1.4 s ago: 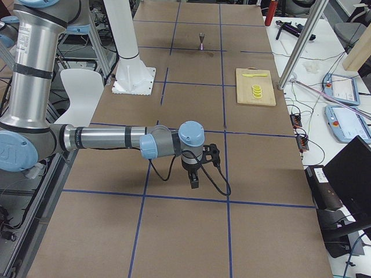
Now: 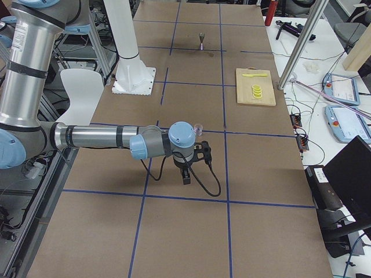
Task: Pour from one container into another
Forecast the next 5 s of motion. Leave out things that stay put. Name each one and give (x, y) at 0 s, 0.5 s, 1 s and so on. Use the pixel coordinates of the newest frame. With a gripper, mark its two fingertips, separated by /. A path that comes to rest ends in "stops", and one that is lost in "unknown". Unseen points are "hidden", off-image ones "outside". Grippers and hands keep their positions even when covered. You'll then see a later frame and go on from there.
robot's left gripper: (211, 4)/(206, 8) (209, 18)/(205, 21) (207, 21)/(204, 25) (203, 25)/(201, 31) (200, 30)/(199, 36) (201, 35)/(200, 41) (201, 38)/(201, 44) (202, 40)/(201, 46) (202, 41)/(202, 47) stops

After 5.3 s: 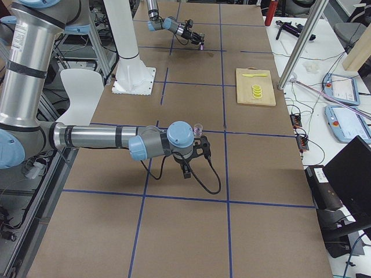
steel double-cone jigger: (202, 42) (202, 39) (203, 37) (203, 41) (202, 51) (202, 58) (204, 60) stops
robot's left gripper: (203, 44)/(202, 48) (203, 45)/(203, 46) (204, 42)/(203, 43) (205, 43)/(204, 44) (204, 57)/(204, 59) (203, 64)/(202, 66) stops
robot's right gripper: (182, 155)/(186, 173) (182, 154)/(186, 173) (183, 154)/(187, 173) (185, 146)/(192, 164) (189, 133)/(195, 149) (188, 120)/(191, 135) (186, 117)/(188, 131) (185, 120)/(186, 132) (187, 121)/(188, 133) (189, 122)/(189, 134) (194, 122)/(195, 133)

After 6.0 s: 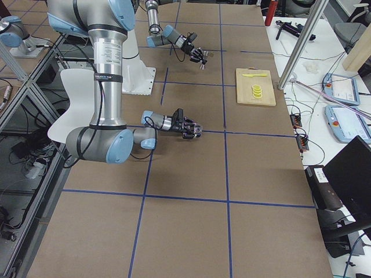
steel double-cone jigger: (204, 60) (202, 61) (200, 62) (198, 64) (195, 66) (193, 68) (193, 70) (194, 71) stops
small clear glass cup: (198, 130) (200, 116) (202, 103) (204, 89) (202, 77) (198, 65) (196, 60) stops
robot's left gripper: (206, 65)/(204, 66) (206, 65)/(205, 66) (205, 65)/(204, 67) (200, 68)/(198, 69) (197, 70)/(195, 72) (194, 72)/(192, 74) (195, 75)/(193, 77) stops
robot's right gripper: (200, 127)/(200, 136) (204, 123)/(204, 129) (206, 105)/(208, 111) (207, 89)/(209, 94) (203, 75)/(206, 79) (199, 65)/(201, 68) (197, 62)/(199, 65) stops

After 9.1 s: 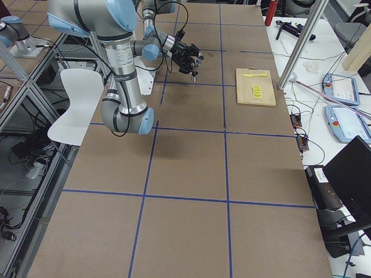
steel double-cone jigger: (195, 72) (195, 73) (195, 74) (195, 75) (195, 74) (195, 74) (195, 73) (197, 65) (198, 52) (200, 39) (199, 29)
small clear glass cup: (198, 58) (199, 58) (199, 58) (199, 58) (199, 58) (200, 57) (200, 56) (198, 58) (195, 69) (193, 84) (193, 88)
robot's left gripper: (196, 77)/(194, 79) (196, 78)/(194, 79) (196, 78)/(194, 80) (196, 79)/(194, 81) (196, 79)/(194, 81) (197, 79)/(195, 80) (197, 78)/(195, 80) (199, 72)/(197, 74) (201, 57)/(199, 59) (203, 43)/(201, 44) (199, 32)/(199, 34)
robot's right gripper: (199, 64)/(203, 60) (199, 64)/(203, 59) (200, 64)/(204, 59) (200, 64)/(204, 59) (200, 64)/(204, 58) (200, 63)/(205, 57) (201, 61)/(204, 58) (198, 65)/(201, 65) (196, 72)/(198, 76) (195, 87)/(196, 92) (194, 91)/(196, 96)

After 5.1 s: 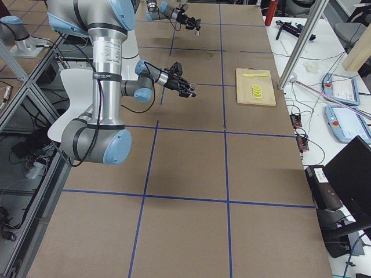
robot's left gripper: (199, 32)/(198, 33) (200, 30)/(200, 31) (199, 32)/(199, 34) (198, 35)/(198, 36) (198, 36)/(197, 37) (197, 37)/(197, 38) (197, 37)/(196, 39) (197, 37)/(196, 39) (197, 35)/(195, 40) stops

